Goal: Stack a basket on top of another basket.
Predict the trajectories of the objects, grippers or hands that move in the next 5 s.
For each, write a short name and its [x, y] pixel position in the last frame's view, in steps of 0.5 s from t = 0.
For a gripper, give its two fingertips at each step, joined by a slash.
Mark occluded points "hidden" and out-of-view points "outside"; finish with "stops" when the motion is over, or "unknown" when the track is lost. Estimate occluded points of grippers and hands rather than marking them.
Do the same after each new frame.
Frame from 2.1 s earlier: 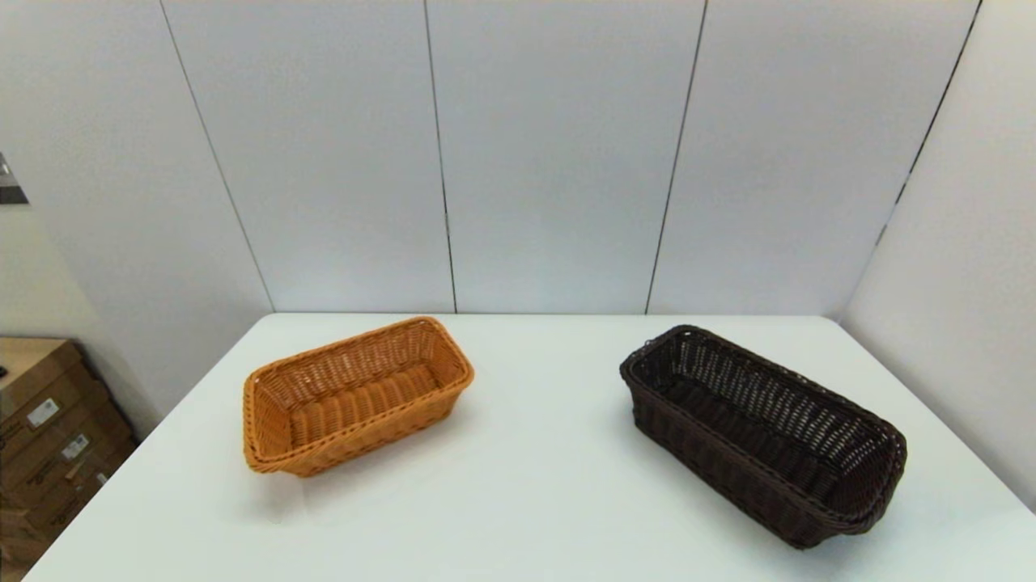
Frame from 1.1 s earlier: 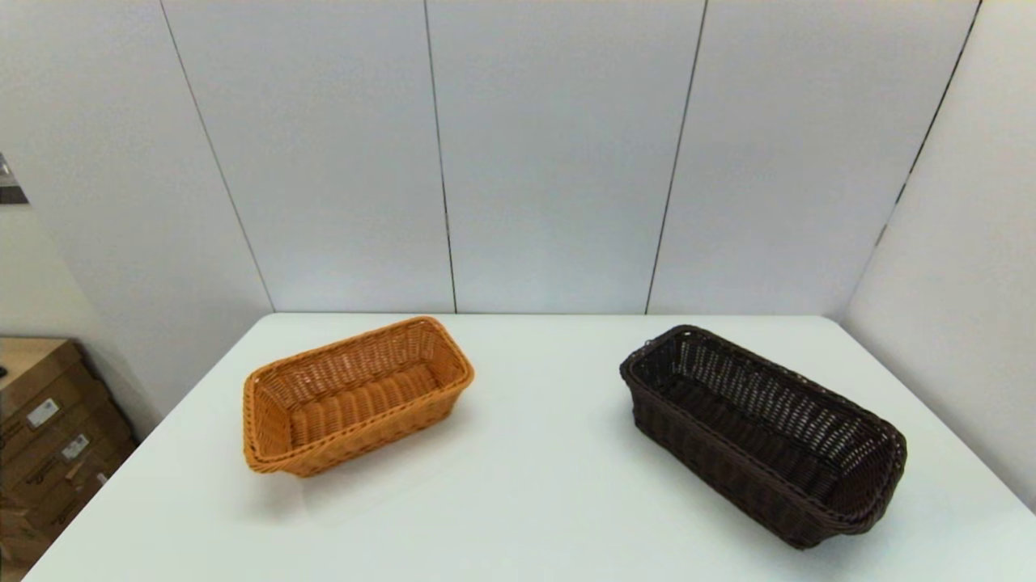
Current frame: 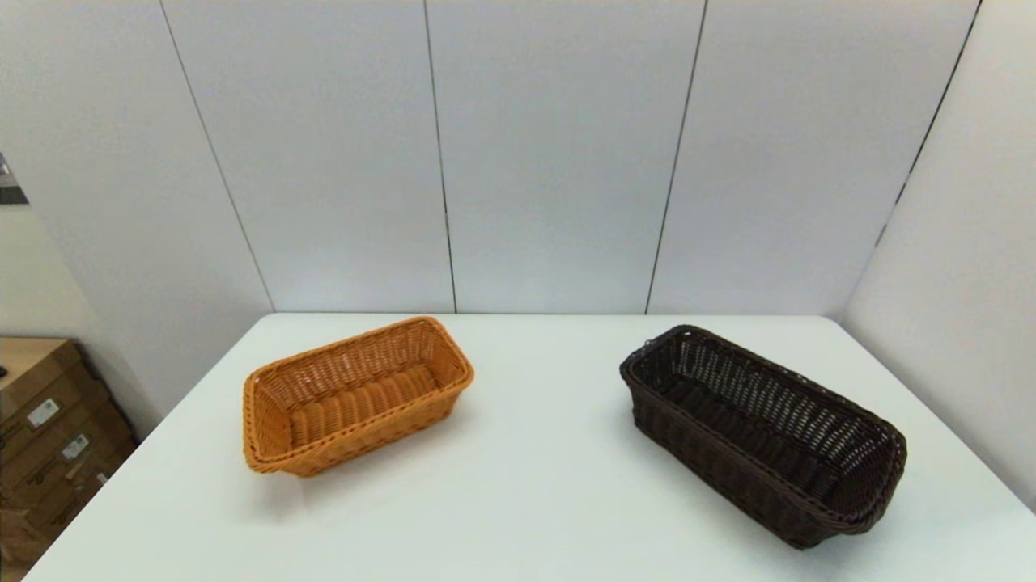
robot's left gripper: outside outside outside/[63, 570] [53, 407]/[164, 405] [126, 418]/[222, 386] [171, 442]/[257, 405] [208, 449]/[287, 411] [224, 454]/[300, 418] [235, 465]/[308, 429] [257, 458]/[292, 440] [273, 448]/[290, 438]

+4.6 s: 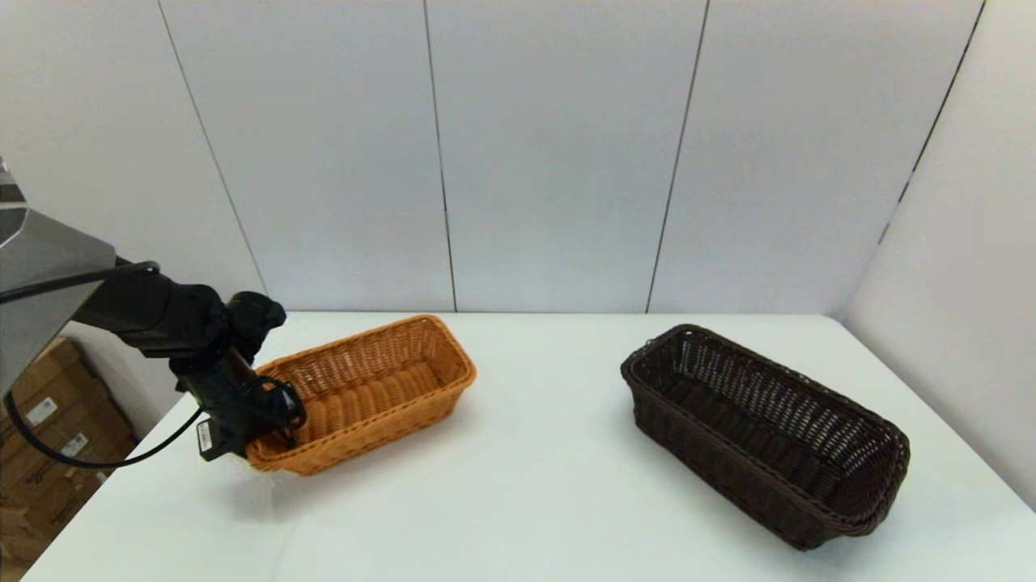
orange wicker basket: [359, 394] [367, 396] [416, 397] [467, 407] [503, 428] [515, 440] [520, 447] stops
robot's left gripper: [264, 454]/[287, 443] [275, 446]/[292, 437] [323, 431]/[331, 426] [374, 438]/[383, 434] [404, 448]/[413, 445] [419, 456]/[427, 454] [420, 460]/[429, 457] [419, 461]/[428, 459] [399, 463]/[443, 451] [363, 412]/[422, 396] [264, 415]/[346, 401]

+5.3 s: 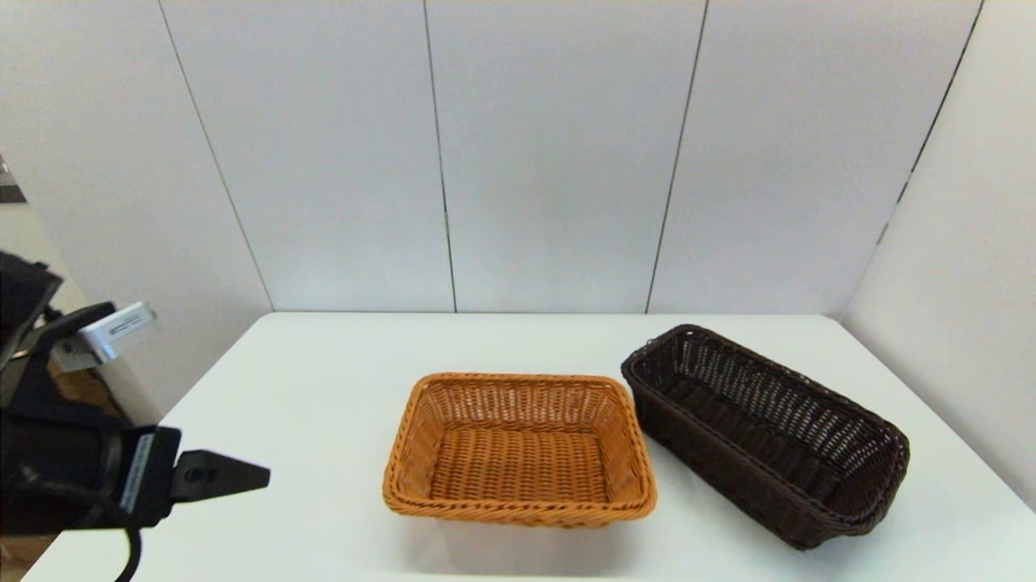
robot's left gripper: [160, 483]/[261, 473] outside outside outside outside outside outside stops

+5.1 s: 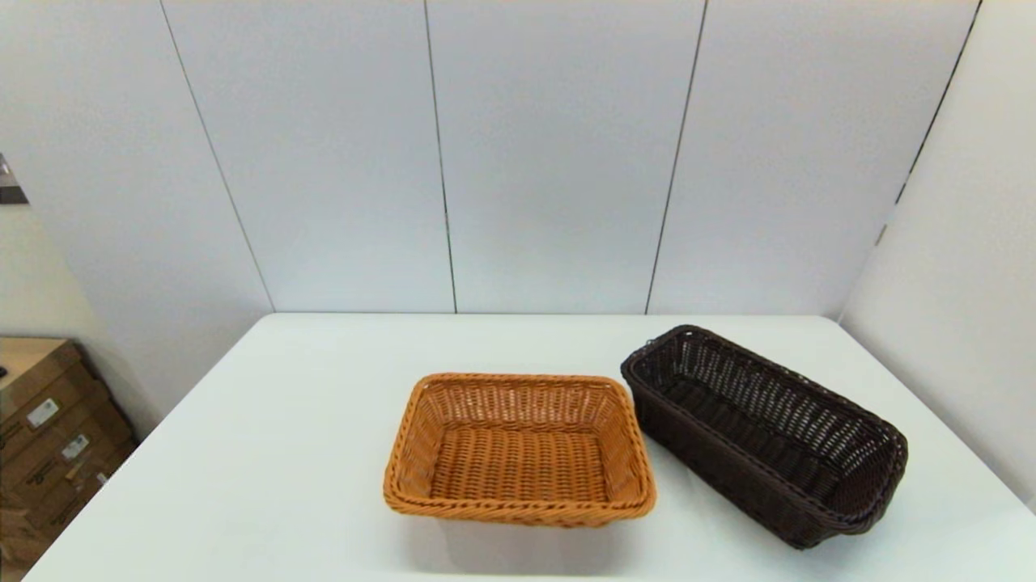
robot's right gripper: outside outside outside outside outside outside/[1024, 578] [886, 478]/[995, 509] [846, 452]/[954, 499] [822, 478]/[922, 531] [810, 476]/[905, 540] [806, 466]/[894, 531]

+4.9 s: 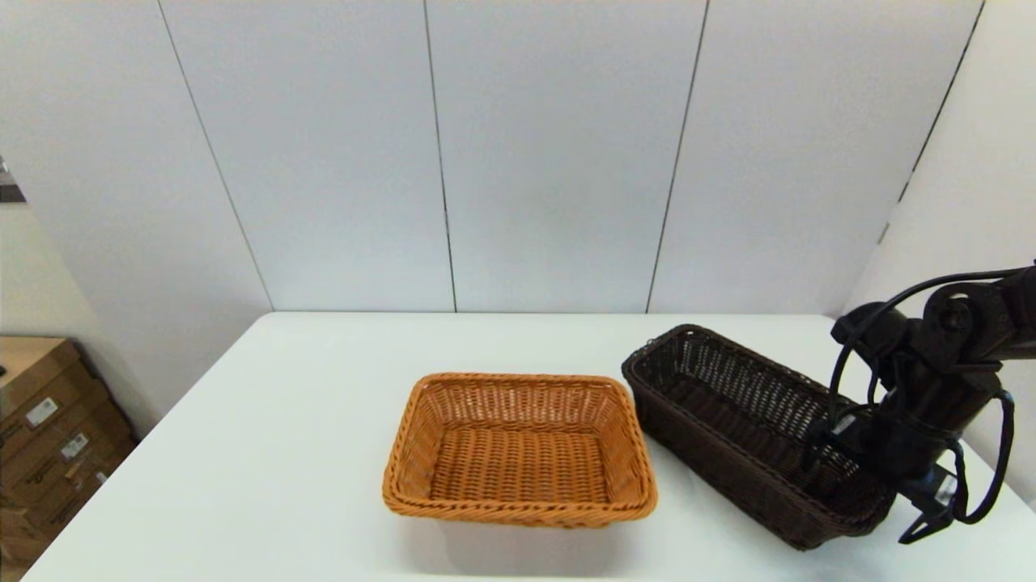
dark brown wicker basket: [764, 435] [764, 435] [756, 429] [766, 416] [790, 374] [785, 337] [736, 397] [686, 457] [630, 433] [564, 424] [531, 411]
robot's right gripper: [805, 466]/[893, 531] [814, 478]/[881, 528] [838, 498]/[851, 507] [844, 476]/[856, 485] [877, 425]/[888, 435] [883, 391]/[893, 402] [847, 441]/[855, 448] [791, 466]/[801, 469] [732, 435]/[743, 438] [676, 432]/[687, 436] [640, 421]/[651, 426]

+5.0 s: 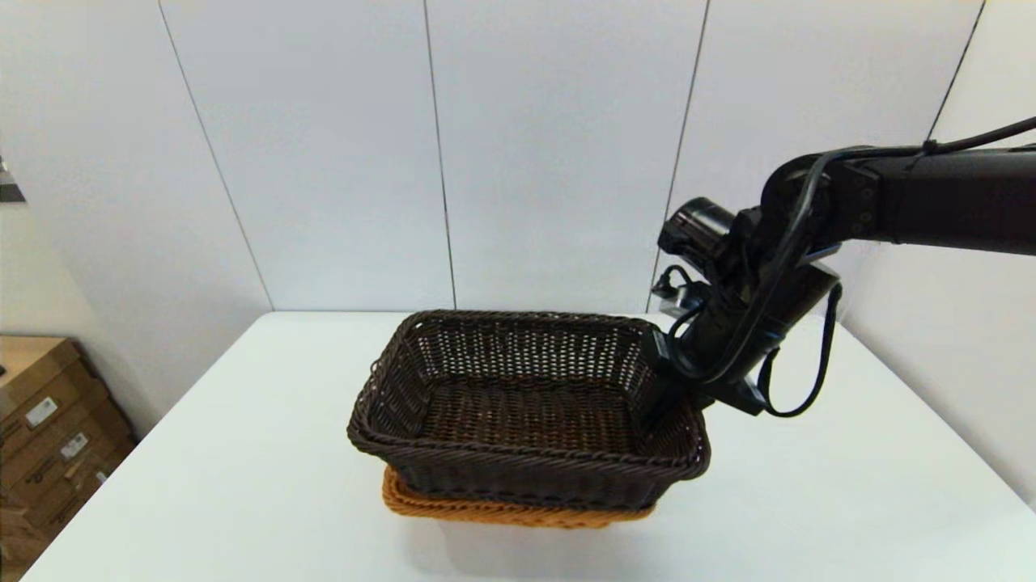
dark brown wicker basket: [531, 411] [508, 415] [502, 412] [508, 406] [516, 404] [519, 407] [518, 415] stops
robot's right gripper: [640, 421]/[651, 426] [619, 424]/[630, 428] [608, 421]/[618, 425] [609, 415]/[620, 419] [618, 408]/[628, 412] [618, 416]/[628, 420] [617, 424]/[627, 428] [617, 425]/[627, 429] [600, 414]/[646, 432] [631, 351]/[693, 380] [810, 351]/[886, 369]

